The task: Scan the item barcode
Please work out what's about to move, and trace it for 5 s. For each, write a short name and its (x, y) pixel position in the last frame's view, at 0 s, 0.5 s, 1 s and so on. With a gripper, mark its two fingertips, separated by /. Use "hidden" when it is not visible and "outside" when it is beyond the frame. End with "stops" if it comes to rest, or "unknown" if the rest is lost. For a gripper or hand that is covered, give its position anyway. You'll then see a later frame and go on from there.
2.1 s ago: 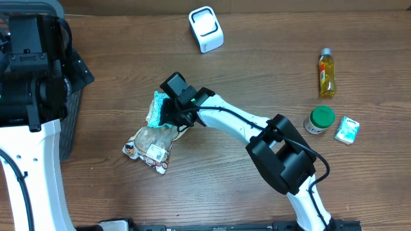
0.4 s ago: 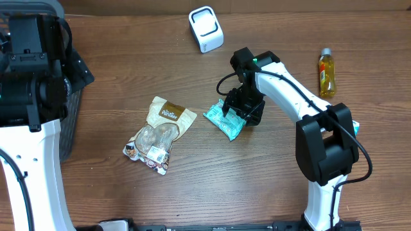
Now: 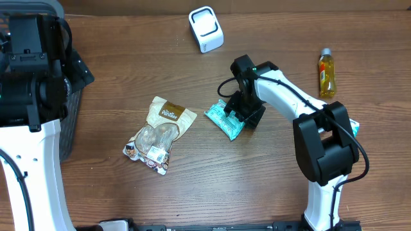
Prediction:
teal flat packet: (225, 119) (225, 119) (224, 118) (222, 117) (222, 109) (218, 68) (216, 7) (214, 5) (216, 16) (224, 15) (243, 18)
robot's right gripper: (230, 117)/(245, 127) (232, 118)/(239, 123) (227, 119)/(247, 129) (229, 120)/(236, 123) (234, 108)/(234, 108) (231, 68)/(231, 68) outside (219, 9)/(219, 9) (218, 17)/(218, 17) (218, 18)/(218, 18) (264, 31)/(264, 31)

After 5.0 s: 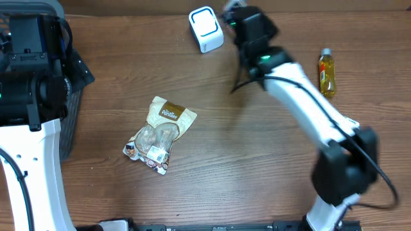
teal flat packet: (240, 12) (279, 96) (283, 107) stops
robot's right gripper: (259, 26)/(259, 26) (286, 98)/(295, 97) (266, 96)/(271, 96) (239, 116)/(246, 116) (210, 117)/(219, 116) (214, 108)/(225, 107) (239, 94)/(250, 94) (245, 90)/(265, 94) (243, 91)/(264, 95) (236, 93)/(256, 98) (211, 109)/(212, 109)

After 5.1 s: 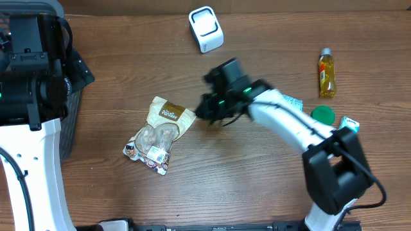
beige and brown snack pouch: (160, 134) (160, 134) (172, 133) (184, 133) (187, 133) (187, 133) (187, 133) (186, 133) (183, 133) stops
robot's left gripper: (30, 93)/(73, 71) (30, 93)/(73, 71) (30, 93)/(73, 71) (30, 93)/(72, 70) (43, 60)/(82, 35) (148, 83)/(158, 80) (183, 102)/(183, 102) (179, 110)/(179, 110) (175, 102)/(175, 102) (162, 131)/(163, 131) (166, 136)/(166, 136)
robot's right gripper: (198, 114)/(198, 114) (146, 135)/(146, 135) (173, 143)/(173, 143) (190, 134)/(201, 130) (223, 122)/(244, 121) (225, 134)/(235, 135) (204, 163)/(207, 163) (208, 158)/(210, 159) (214, 144)/(214, 144) (214, 108)/(214, 108) (217, 118)/(217, 118)

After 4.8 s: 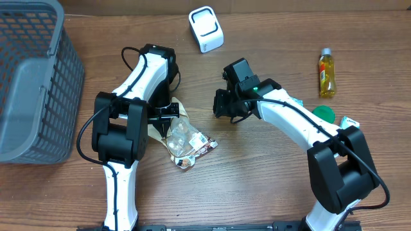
beige and brown snack pouch: (179, 133) (180, 134) (186, 127) (183, 128) (180, 129) (177, 130) (179, 128) stops
robot's left gripper: (165, 136)/(165, 136) (168, 143)/(168, 143) (175, 122)/(175, 122) (181, 101)/(181, 101) (164, 116)/(164, 116) (179, 108)/(179, 108) (166, 102)/(166, 102) (148, 108)/(148, 108) (156, 140)/(156, 139) (162, 144)/(162, 144) (161, 144)/(161, 144)
robot's right gripper: (216, 111)/(216, 111) (212, 128)/(212, 128) (206, 145)/(207, 145) (198, 147)/(201, 147) (210, 144)/(213, 144) (188, 155)/(191, 155) (196, 111)/(212, 111) (196, 106)/(214, 102) (195, 110)/(213, 105) (192, 114)/(210, 110) (187, 121)/(203, 118)

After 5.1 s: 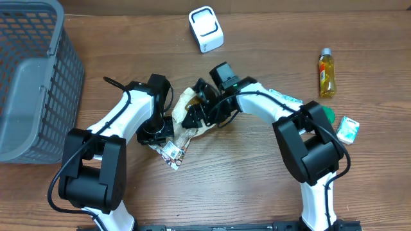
beige and brown snack pouch: (182, 127) (179, 129) (174, 123) (164, 87) (170, 25) (185, 3) (197, 2) (194, 2) (188, 3) (209, 55) (230, 96)
robot's left gripper: (161, 144)/(161, 144) (159, 144)/(159, 144) (159, 131)/(159, 131) (113, 79)/(124, 74) (91, 86)/(123, 70) stops
robot's right gripper: (184, 127)/(199, 123) (182, 133)/(188, 131) (181, 130)/(184, 129) (176, 89)/(178, 85) (187, 30)/(189, 25) (194, 10)/(196, 7) (206, 9)/(209, 6) (203, 20)/(205, 17) (198, 18)/(200, 16) (222, 57)/(225, 56) (236, 95)/(263, 88)

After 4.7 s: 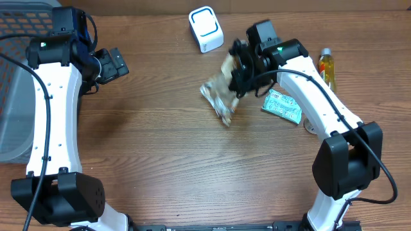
beige and brown snack pouch: (224, 89) (233, 100) stops
robot's left gripper: (91, 86)/(123, 70) (92, 86)/(123, 70) (92, 86)/(123, 70) (91, 86)/(123, 70) (92, 87)/(123, 71) (111, 139)/(139, 125) (113, 138)/(140, 126) (108, 139)/(136, 129) (109, 150)/(136, 139) (103, 142)/(134, 136) (98, 137)/(134, 134)
robot's right gripper: (235, 91)/(237, 90) (245, 86)/(274, 82) (249, 83)/(279, 82) stops

